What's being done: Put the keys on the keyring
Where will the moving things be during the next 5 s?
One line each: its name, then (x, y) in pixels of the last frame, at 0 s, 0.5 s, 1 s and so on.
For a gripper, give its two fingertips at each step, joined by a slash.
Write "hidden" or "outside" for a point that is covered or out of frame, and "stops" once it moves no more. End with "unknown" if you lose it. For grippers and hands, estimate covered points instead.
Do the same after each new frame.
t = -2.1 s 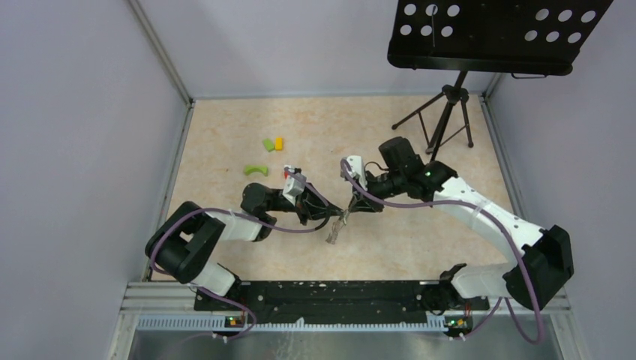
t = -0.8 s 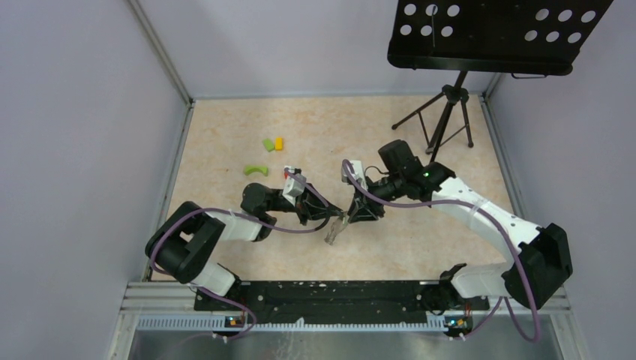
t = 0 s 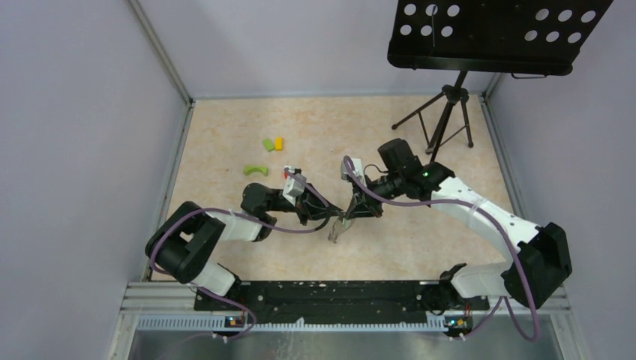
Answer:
large metal keyring plate with small rings: (341, 228) (340, 229) (339, 230) (338, 230) (342, 229) (341, 225) (340, 228) (334, 230) (340, 233) (348, 227) (360, 229)
green-headed key: (345, 221) (345, 220) (345, 220) (345, 221) (346, 220) (346, 218) (347, 220) (346, 222) (351, 221) (364, 220) (388, 227)
right gripper: (345, 216)/(347, 219) (344, 215)/(346, 218) (344, 215)/(346, 218) (344, 215)/(346, 218) (347, 214)/(349, 223) (348, 213)/(349, 227) (346, 215)/(347, 223) (346, 217)/(348, 221) (351, 218)/(353, 222) (363, 217)/(366, 222) (382, 221)/(389, 227)

